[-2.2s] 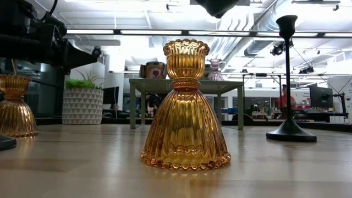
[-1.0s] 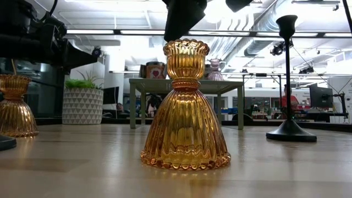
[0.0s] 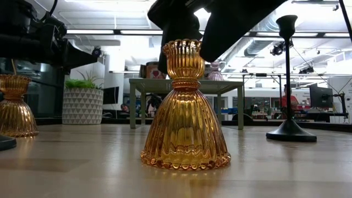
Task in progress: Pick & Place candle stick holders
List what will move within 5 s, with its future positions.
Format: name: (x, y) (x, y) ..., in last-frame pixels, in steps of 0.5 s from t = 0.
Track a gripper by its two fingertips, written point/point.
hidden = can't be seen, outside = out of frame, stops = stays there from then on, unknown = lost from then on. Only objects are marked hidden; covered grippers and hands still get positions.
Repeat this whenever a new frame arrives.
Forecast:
amber glass candlestick holder: (186, 105) (186, 105) (184, 105) (182, 82) (181, 59) (179, 36) (182, 43) (185, 51) (187, 63) (188, 68) (188, 69)
robot's right gripper: (206, 59)/(167, 70) (200, 61)/(171, 69) (197, 62)/(173, 69) (194, 60)/(174, 69) (189, 40)/(179, 55) (177, 5)/(178, 21) (178, 7)/(185, 17) (183, 40)/(191, 44) (185, 53)/(193, 56) (186, 59)/(194, 61) (184, 63)/(192, 64)

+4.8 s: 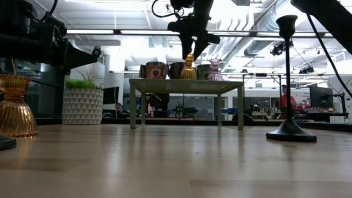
robot's right gripper: (185, 60)/(193, 61) (184, 63)/(191, 64) (184, 63)/(191, 64) (184, 63)/(191, 64) (185, 63)/(192, 64) (183, 62)/(191, 63) (183, 62)/(191, 63) (181, 61)/(190, 63) (180, 57)/(194, 60) (183, 37)/(193, 43) (197, 27)/(204, 36)

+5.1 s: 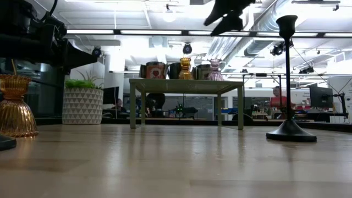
black metal candlestick holder: (289, 79) (289, 79) (289, 79) (289, 79) (289, 79) (289, 79) (289, 79) (273, 60) (253, 36) (230, 36) (210, 44)
robot's right gripper: (204, 26)/(210, 35) (233, 24)/(234, 35) (270, 23)/(256, 35) (302, 25)/(280, 41) (295, 26)/(270, 43) (289, 27)/(269, 42) (288, 29)/(274, 39) (278, 21)/(269, 29) outside/(248, 3) (226, 2)/(227, 7) (204, 15)/(206, 19)

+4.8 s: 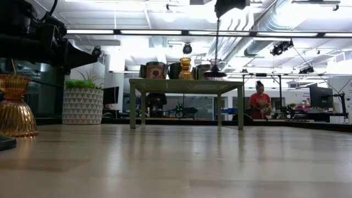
black metal candlestick holder: (217, 41) (204, 47) (205, 48) stops
robot's right gripper: (213, 13)/(215, 17) (201, 20)/(204, 24) (202, 21)/(205, 25) (201, 24)/(204, 28) (202, 25)/(205, 29) (202, 26)/(205, 29) (201, 26)/(205, 30) (200, 24)/(206, 30) (203, 17)/(210, 26) (231, 14)/(235, 23) (300, 6)/(288, 23)

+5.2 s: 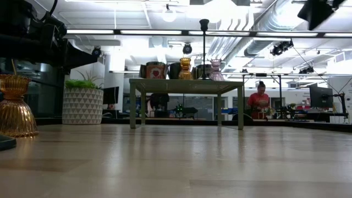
black metal candlestick holder: hidden hidden hidden hidden hidden hidden hidden hidden (351, 78) (313, 68) (250, 51)
robot's right gripper: (335, 7)/(311, 29) outside outside outside outside outside outside outside outside outside outside

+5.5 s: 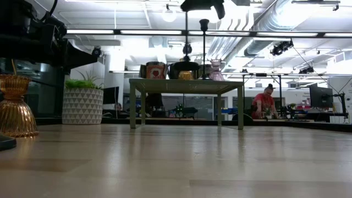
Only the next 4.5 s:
black metal candlestick holder: (186, 34) (182, 41) (180, 45) (185, 39) (189, 32) (188, 34) (183, 40) (182, 43) (183, 47) (183, 48)
robot's right gripper: (181, 9)/(181, 9) (173, 23)/(173, 23) (173, 23)/(174, 23) (173, 15)/(173, 15) (185, 5)/(186, 5) (198, 5)/(198, 5) (185, 17)/(185, 17) (182, 21)/(182, 21) (183, 27)/(183, 27) (183, 30)/(183, 30)

